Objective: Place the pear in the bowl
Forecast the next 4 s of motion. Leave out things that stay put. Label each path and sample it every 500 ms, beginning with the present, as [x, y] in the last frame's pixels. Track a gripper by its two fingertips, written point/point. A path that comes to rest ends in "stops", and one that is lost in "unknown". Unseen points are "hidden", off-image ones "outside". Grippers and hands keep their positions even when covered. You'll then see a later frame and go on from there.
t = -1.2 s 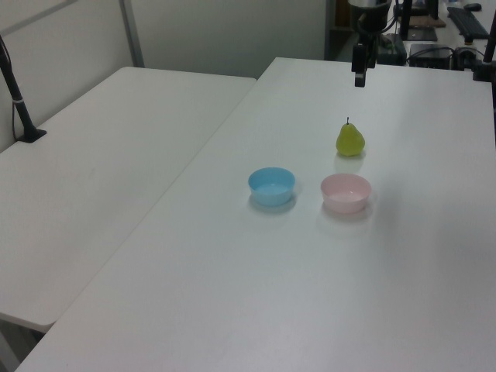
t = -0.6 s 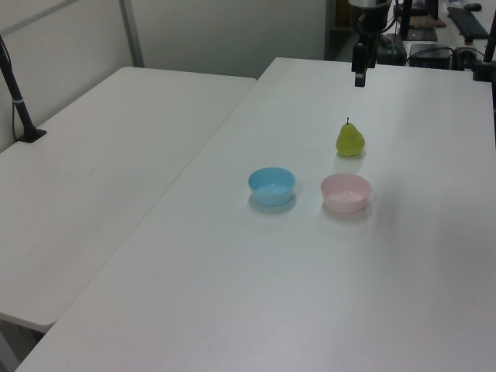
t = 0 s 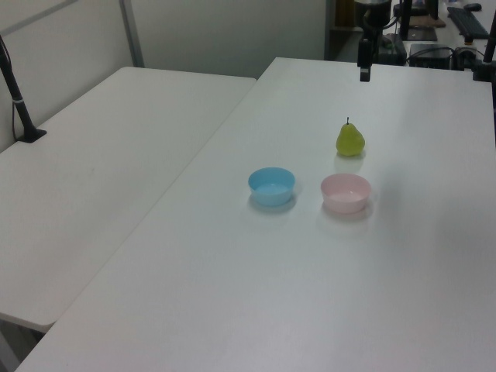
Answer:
green pear: [350, 140] [350, 140] [350, 140] [351, 140] [351, 134] [360, 109] [362, 116] [351, 157] [347, 182]
black robot gripper: [365, 80]/[370, 62] [362, 94]/[366, 76] [355, 121]/[359, 104] [349, 141]/[353, 124] [348, 140]/[351, 125] [356, 114]/[359, 100] [358, 122]/[361, 106] [347, 164]/[350, 146] [342, 189]/[345, 169]

